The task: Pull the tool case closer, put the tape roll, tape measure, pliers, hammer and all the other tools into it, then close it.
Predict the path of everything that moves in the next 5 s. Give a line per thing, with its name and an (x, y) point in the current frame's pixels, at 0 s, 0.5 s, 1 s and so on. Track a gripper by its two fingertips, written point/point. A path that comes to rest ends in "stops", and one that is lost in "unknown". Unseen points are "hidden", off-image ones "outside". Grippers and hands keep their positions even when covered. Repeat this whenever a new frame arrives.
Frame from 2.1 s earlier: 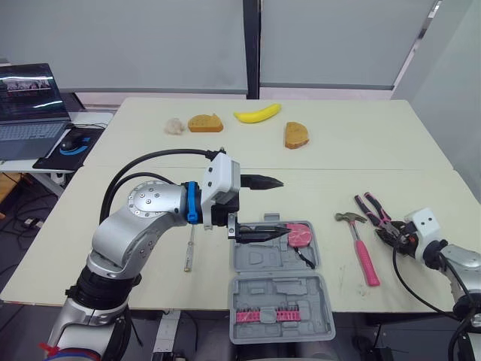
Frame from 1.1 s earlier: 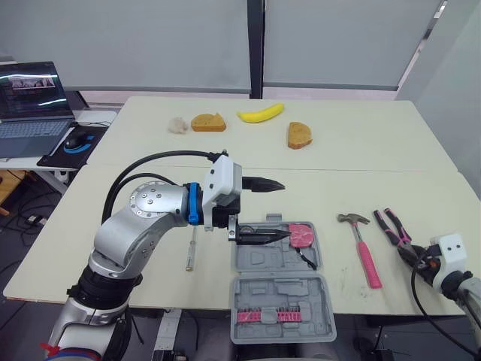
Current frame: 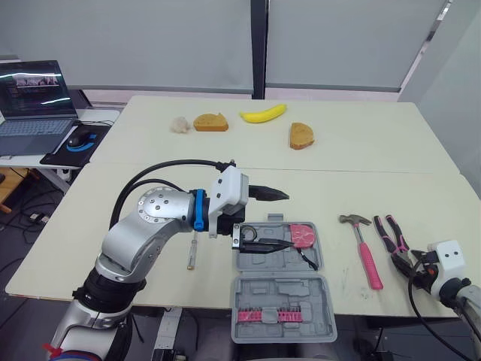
pink and black pliers: (395, 241) (395, 241) (395, 227) (325, 226) (286, 247) (276, 252) (271, 253) (268, 256) stops
left gripper: (289, 197)/(294, 244) (289, 197)/(294, 244) (277, 198)/(281, 244) (249, 208)/(247, 255) (232, 222)/(227, 269) (225, 227)/(219, 273) (221, 229)/(214, 275) (219, 232)/(212, 278) (220, 232)/(212, 278) (223, 232)/(215, 277) (225, 231)/(217, 276)
right gripper: (391, 255)/(410, 250) (395, 256)/(404, 253) (401, 242)/(410, 236) (339, 236)/(343, 227) (301, 253)/(303, 245) (290, 257)/(292, 250) (285, 257)/(286, 251) (281, 259)/(282, 253) (276, 258)/(278, 250) (272, 251)/(273, 244) (268, 244)/(269, 238)

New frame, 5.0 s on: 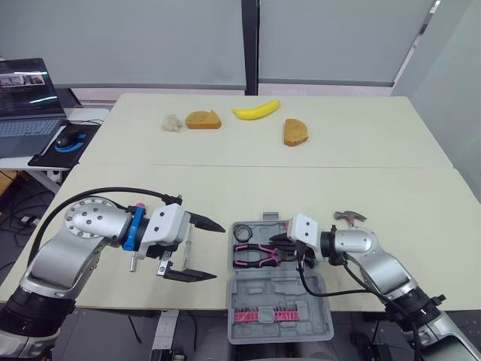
pink and black pliers: (265, 256) (265, 256) (265, 256) (265, 256) (265, 256) (265, 256) (266, 256) (267, 256) (269, 253) (271, 241) (271, 230)
grey tool case: (280, 281) (280, 281) (280, 281) (280, 281) (280, 281) (280, 281) (280, 281) (279, 281) (278, 278) (278, 264) (278, 252)
left gripper: (225, 231)/(217, 276) (225, 233)/(216, 279) (225, 229)/(220, 273) (124, 214)/(135, 244) (77, 209)/(95, 234) (123, 222)/(133, 245) (178, 241)/(182, 258) (214, 260)/(216, 268) (237, 267)/(238, 269) (241, 252)/(242, 255) (242, 241)/(243, 243)
right gripper: (268, 244)/(269, 238) (265, 248)/(267, 244) (272, 244)/(274, 240) (365, 246)/(373, 224) (405, 250)/(417, 222) (384, 257)/(389, 234) (354, 264)/(355, 249) (331, 270)/(332, 262) (316, 271)/(318, 268) (313, 259)/(315, 257) (312, 247)/(313, 245)

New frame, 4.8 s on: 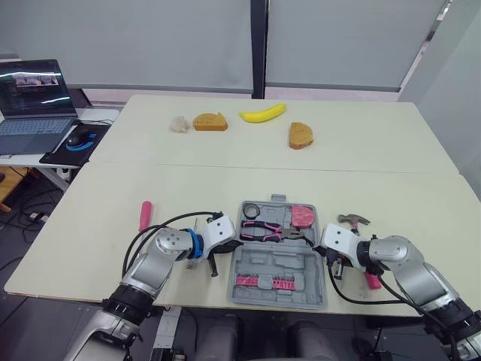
pink and black pliers: (271, 232) (271, 228) (271, 225) (271, 222) stops
grey tool case: (278, 254) (278, 250) (278, 246) (277, 242) stops
left gripper: (242, 242)/(243, 244) (242, 238)/(243, 241) (243, 235)/(243, 237) (243, 231)/(243, 234) (242, 231)/(243, 233) (242, 230)/(243, 232) (235, 225)/(236, 229) (216, 214)/(219, 221) (101, 201)/(119, 214) (69, 205)/(93, 219) (73, 224)/(98, 239)
right gripper: (312, 249)/(313, 247) (311, 245)/(313, 243) (311, 241)/(312, 239) (310, 237)/(312, 235) (310, 237)/(312, 234) (310, 236)/(311, 234) (317, 233)/(318, 229) (334, 226)/(337, 219) (396, 228)/(409, 207) (398, 224)/(414, 200) (366, 220)/(379, 192)

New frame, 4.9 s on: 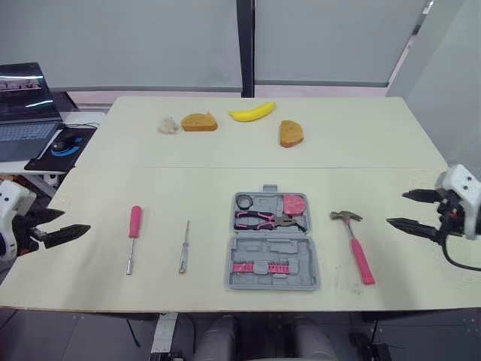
clear tester screwdriver: (189, 246) (189, 246) (189, 246) (189, 246) (189, 246) (189, 246) (195, 236) (217, 225) (262, 239) (267, 241) (267, 241)
left gripper: (65, 212)/(91, 226) (104, 272)/(126, 290) (126, 272)/(152, 288) (160, 245)/(190, 252) (174, 244)/(208, 245) (180, 243)/(199, 242) (193, 234)/(198, 235) (215, 223)/(219, 228) (261, 237)/(262, 242) (267, 239)/(268, 244) (266, 240)/(267, 244)
right gripper: (386, 220)/(402, 195) (286, 221)/(286, 180) (283, 226)/(281, 186) (287, 229)/(286, 190) (288, 229)/(288, 188) (288, 226)/(289, 187) (293, 230)/(294, 191) (303, 240)/(306, 202) (311, 250)/(317, 214) (310, 255)/(318, 219) (311, 253)/(320, 218)

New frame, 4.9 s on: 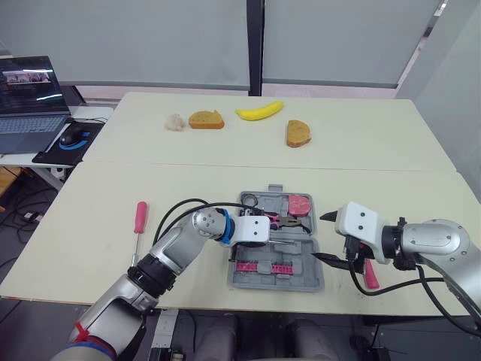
left gripper: (266, 240)/(267, 244) (268, 240)/(268, 244) (269, 238)/(270, 246) (266, 233)/(266, 238) (265, 235)/(266, 238) (264, 230)/(265, 235) (262, 221)/(263, 229) (160, 208)/(172, 224) (80, 206)/(102, 225) (129, 194)/(146, 218) (241, 190)/(249, 226)
right gripper: (311, 253)/(319, 218) (312, 253)/(320, 218) (311, 252)/(320, 218) (309, 253)/(318, 218) (310, 251)/(318, 217) (315, 249)/(323, 215) (322, 246)/(330, 213) (368, 238)/(380, 208) (400, 235)/(415, 207) (400, 239)/(415, 211) (395, 241)/(411, 214)

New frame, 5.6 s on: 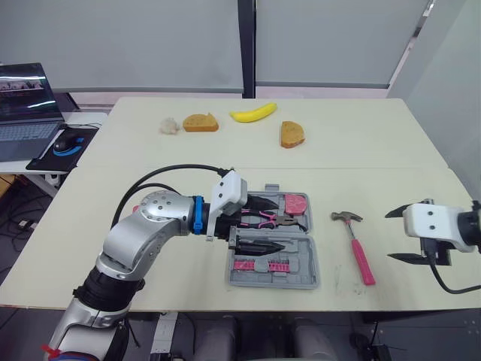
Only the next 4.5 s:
pink-handled hammer: (361, 247) (361, 247) (357, 247) (365, 245) (373, 244) (371, 245) (362, 246) (353, 247) stops
left gripper: (280, 207)/(285, 247) (277, 212)/(289, 250) (274, 219)/(288, 256) (276, 220)/(289, 257) (277, 221)/(290, 259) (278, 222)/(291, 260) (279, 223)/(293, 260) (280, 223)/(295, 261) (283, 222)/(296, 261) (286, 220)/(298, 262)
right gripper: (387, 255)/(385, 217) (364, 238)/(350, 222) (354, 232)/(346, 230) (369, 234)/(362, 231) (384, 235)/(378, 231) (381, 241)/(379, 237) (366, 249)/(370, 246) (352, 256)/(362, 254) (349, 253)/(375, 238) (346, 252)/(374, 241)

